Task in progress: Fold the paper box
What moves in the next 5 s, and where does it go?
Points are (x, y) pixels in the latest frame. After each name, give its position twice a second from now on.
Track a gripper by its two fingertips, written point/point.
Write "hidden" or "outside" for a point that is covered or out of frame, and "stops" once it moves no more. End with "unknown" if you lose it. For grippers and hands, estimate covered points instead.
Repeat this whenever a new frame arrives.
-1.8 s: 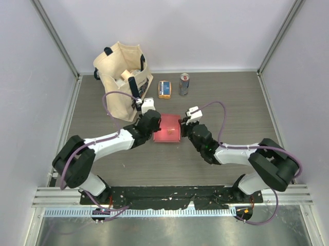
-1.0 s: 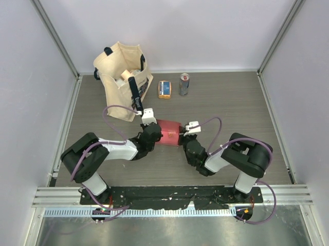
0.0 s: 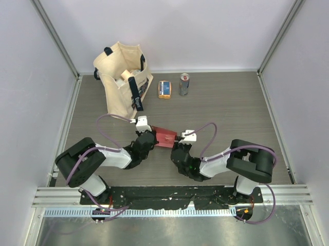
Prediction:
red paper box: (164, 137) (166, 135) (168, 135) (169, 136) (170, 135) (171, 134) (172, 135) (172, 137) (172, 138) (172, 140) (172, 141)
robot's left gripper: (154, 130)/(154, 130) (155, 131)/(155, 131) (156, 132)/(156, 132) (157, 132)/(157, 132) (157, 131)/(158, 131) (158, 130)/(158, 130) (159, 129)/(160, 129) (161, 130)/(161, 130) (160, 132)/(161, 132) (154, 137)/(163, 138) (153, 133)/(161, 135)
robot's right gripper: (176, 136)/(177, 136) (177, 146)/(190, 145) (185, 129)/(200, 133) (182, 133)/(191, 130) (180, 129)/(185, 125) (181, 124)/(181, 124) (184, 128)/(184, 128) (185, 131)/(185, 131) (184, 131)/(184, 131) (185, 135)/(185, 135) (185, 135)/(186, 135)

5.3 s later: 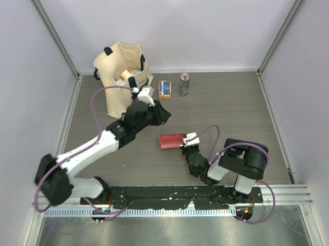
red paper box: (172, 141) (174, 143) (181, 149) (188, 156) (188, 156) (180, 148) (173, 139) (167, 131) stops
robot's left gripper: (166, 115)/(171, 115) (171, 133)/(174, 133) (178, 140)/(180, 141) (179, 145)/(182, 145) (179, 146)/(183, 146) (169, 148)/(177, 148) (149, 148)/(157, 148) (145, 149)/(154, 148) (146, 147)/(147, 147) (152, 137)/(154, 136) (143, 132)/(151, 129)
robot's right gripper: (185, 135)/(186, 135) (186, 137)/(188, 137) (183, 145)/(198, 142) (192, 148)/(207, 148) (204, 148)/(212, 151) (191, 157)/(197, 159) (188, 149)/(189, 150) (172, 133)/(180, 142) (193, 124)/(198, 127) (180, 129)/(183, 131) (183, 126)/(190, 126)

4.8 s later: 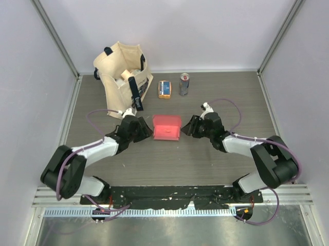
robot's left gripper: (144, 135)/(152, 131) (147, 130)/(155, 129) (151, 128)/(156, 129) (152, 129)/(156, 130) (154, 126)/(155, 126) (157, 123)/(157, 123) (156, 125)/(160, 125) (144, 123)/(152, 124) (150, 117)/(155, 118) (149, 119)/(153, 120) (153, 118)/(153, 118)
robot's right gripper: (182, 130)/(187, 131) (185, 130)/(191, 127) (180, 133)/(187, 128) (178, 128)/(184, 124) (178, 125)/(178, 125) (179, 115)/(179, 115) (179, 120)/(179, 120) (176, 118)/(176, 118) (175, 121)/(175, 121) (175, 120)/(175, 120) (177, 116)/(177, 116)

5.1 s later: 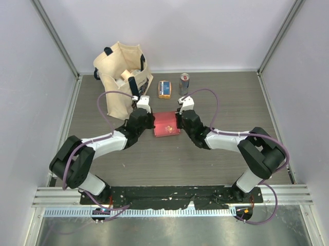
red paper box: (166, 124) (168, 127) (169, 130) (170, 131) (170, 131) (170, 132) (169, 133) (168, 132) (168, 132) (168, 133) (168, 135)
robot's left gripper: (154, 117)/(154, 117) (157, 119)/(157, 119) (158, 124)/(158, 124) (156, 125)/(156, 125) (157, 126)/(157, 126) (158, 126)/(158, 126) (157, 126)/(157, 126) (156, 127)/(156, 127) (156, 131)/(157, 131) (153, 139)/(165, 141) (145, 135)/(155, 134)
robot's right gripper: (178, 115)/(178, 115) (182, 120)/(182, 120) (182, 125)/(183, 125) (183, 137)/(195, 136) (185, 116)/(198, 117) (174, 121)/(184, 125) (175, 124)/(180, 128) (176, 122)/(179, 127) (176, 129)/(179, 131) stops

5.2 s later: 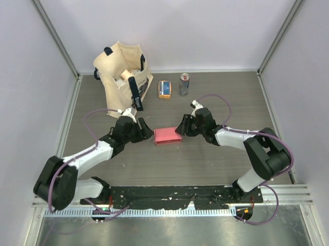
red paper box: (168, 135) (171, 137) (171, 138) (171, 137) (172, 135) (166, 138) (159, 145) (160, 150) (164, 149) (168, 149) (170, 152)
robot's left gripper: (144, 135)/(154, 133) (155, 140)/(159, 139) (156, 140)/(159, 139) (153, 140)/(161, 136) (163, 139)/(167, 135) (160, 142)/(161, 139) (153, 149)/(154, 145) (152, 153)/(153, 148) (143, 146)/(147, 139) (139, 140)/(145, 139) (151, 139)/(155, 140)
robot's right gripper: (176, 131)/(182, 131) (177, 133)/(184, 132) (181, 135)/(186, 135) (184, 134)/(185, 134) (184, 133)/(185, 133) (179, 135)/(190, 133) (162, 160)/(169, 145) (162, 153)/(164, 145) (166, 155)/(168, 150) (169, 151)/(171, 147) (172, 155)/(174, 151)

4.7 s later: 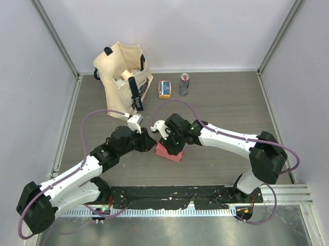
robot's left gripper: (151, 140)/(155, 141) (154, 140)/(159, 143) (158, 141)/(161, 143) (149, 143)/(154, 145) (155, 143)/(159, 144) (158, 142)/(160, 143) (160, 142)/(160, 143) (161, 142)/(161, 142) (160, 145)/(160, 145) stops
robot's right gripper: (170, 153)/(172, 149) (172, 155)/(174, 151) (172, 155)/(174, 150) (172, 155)/(174, 151) (172, 155)/(174, 151) (172, 155)/(174, 151) (172, 155)/(174, 151) (172, 155)/(175, 151) (172, 155)/(174, 151) (170, 153)/(181, 144) (188, 153)/(194, 152)

